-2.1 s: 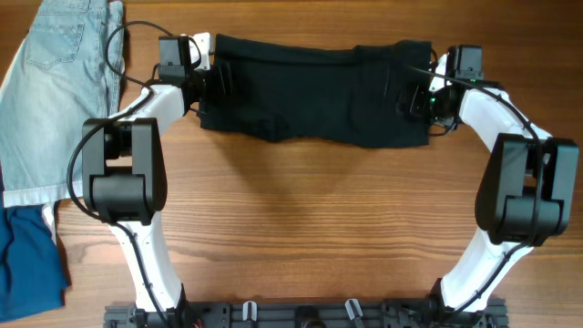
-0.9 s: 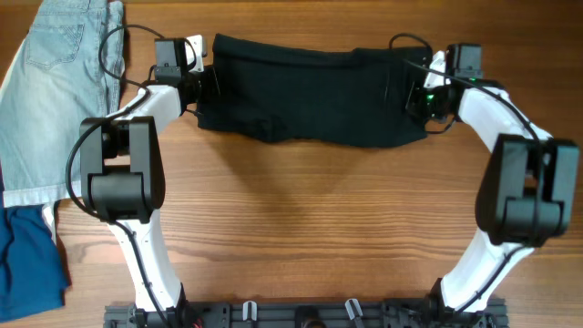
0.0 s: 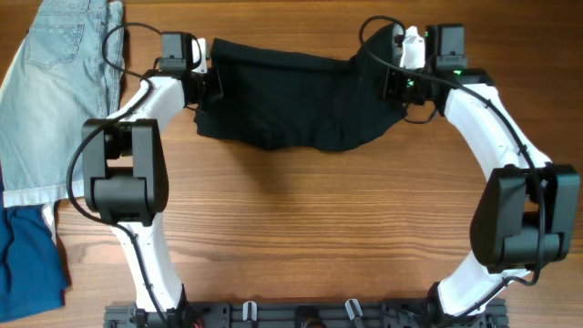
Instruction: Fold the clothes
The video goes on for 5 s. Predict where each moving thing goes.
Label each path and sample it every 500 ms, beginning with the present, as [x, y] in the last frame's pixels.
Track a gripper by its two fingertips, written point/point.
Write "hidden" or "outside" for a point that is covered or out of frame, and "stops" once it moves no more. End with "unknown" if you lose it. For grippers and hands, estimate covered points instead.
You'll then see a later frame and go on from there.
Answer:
black shorts: [303, 97] [309, 99] [312, 101] [304, 103] [273, 107] [271, 107] [271, 107] [308, 95] [430, 65] [474, 68] [479, 66]
robot's left gripper: [221, 88]/[221, 88] [282, 95]/[282, 95] [267, 93]/[286, 91] [206, 80]/[244, 67] [170, 81]/[207, 63] [182, 85]/[222, 75] [152, 79]/[189, 60] [162, 86]/[199, 68] [171, 87]/[208, 71] stops
robot's right gripper: [373, 84]/[374, 84] [414, 87]/[415, 87] [334, 75]/[335, 75] [332, 72]/[333, 72] [223, 82]/[255, 61] [310, 73]/[344, 72] [281, 107]/[311, 89] [295, 99]/[328, 85] [472, 61]/[503, 82] [483, 51]/[519, 66] [431, 65]/[432, 65]

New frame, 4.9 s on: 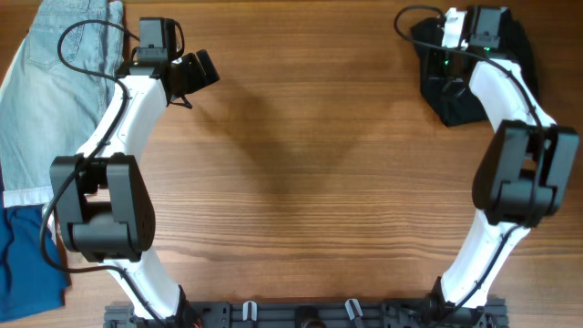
black shorts: [478, 67] [481, 64] [484, 65] [486, 64] [490, 57] [494, 52] stops
robot's right gripper: [432, 60]/[433, 60] [437, 56]/[437, 56] [445, 28]/[472, 30] [463, 86]/[501, 99] [467, 71]/[504, 82] [467, 71]/[504, 81] [477, 41]/[525, 52] [442, 75]/[494, 87] [421, 127]/[474, 118] [397, 176]/[444, 164] [398, 175]/[446, 163]

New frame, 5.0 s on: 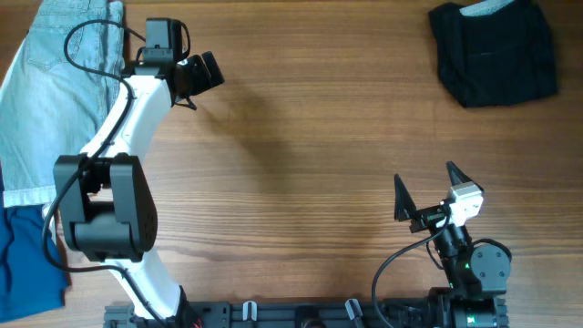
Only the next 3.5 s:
robot's left gripper: [180, 90]/[217, 73] [180, 90]/[217, 73] [186, 61]/[228, 51] [148, 110]/[192, 98] [138, 165]/[180, 152] [140, 183]/[181, 170] [131, 175]/[174, 165] [138, 180]/[179, 169]

